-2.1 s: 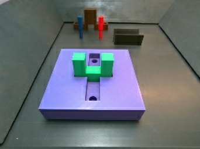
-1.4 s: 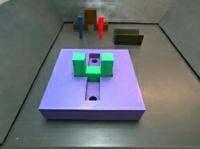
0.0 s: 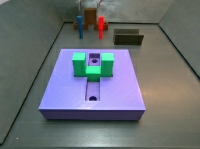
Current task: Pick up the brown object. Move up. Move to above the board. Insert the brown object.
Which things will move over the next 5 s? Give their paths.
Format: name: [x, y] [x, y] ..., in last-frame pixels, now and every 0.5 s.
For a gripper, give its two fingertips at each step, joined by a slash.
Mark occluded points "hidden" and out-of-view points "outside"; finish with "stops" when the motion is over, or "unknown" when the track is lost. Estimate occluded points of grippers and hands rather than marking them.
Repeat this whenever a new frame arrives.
brown T-shaped block with holes: [91, 20] [91, 20] [91, 20] [90, 20] [90, 19] [90, 18] [91, 16] [92, 14] [92, 7] hidden hidden
gripper: [97, 11]/[80, 9] [96, 15]/[80, 13] [97, 16]/[81, 14] [97, 18]/[81, 17] [93, 17]/[86, 17] [93, 17]/[86, 16] [95, 16]/[88, 16] [96, 12]/[88, 12] outside outside outside

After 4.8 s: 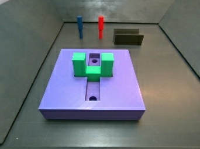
brown T-shaped block with holes: hidden hidden hidden hidden [123, 2] [102, 6] [108, 12] [115, 18] [122, 24] [119, 32] [109, 38]
gripper: outside outside outside outside outside outside outside outside [123, 7]/[118, 1] [121, 17]/[117, 9] [110, 31]/[109, 23]

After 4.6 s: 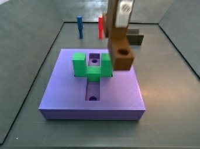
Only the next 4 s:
brown T-shaped block with holes: [118, 34] [107, 39] [96, 43] [91, 49] [93, 54] [94, 58] [93, 62] [92, 65] [91, 68]
gripper: [118, 21]/[115, 14] [108, 31]/[107, 23] [95, 33]/[96, 26] [92, 40]/[93, 32] [94, 44]/[95, 36] [96, 48]/[96, 40] [94, 53]/[95, 44] [92, 58]/[93, 49] [92, 60]/[93, 52]

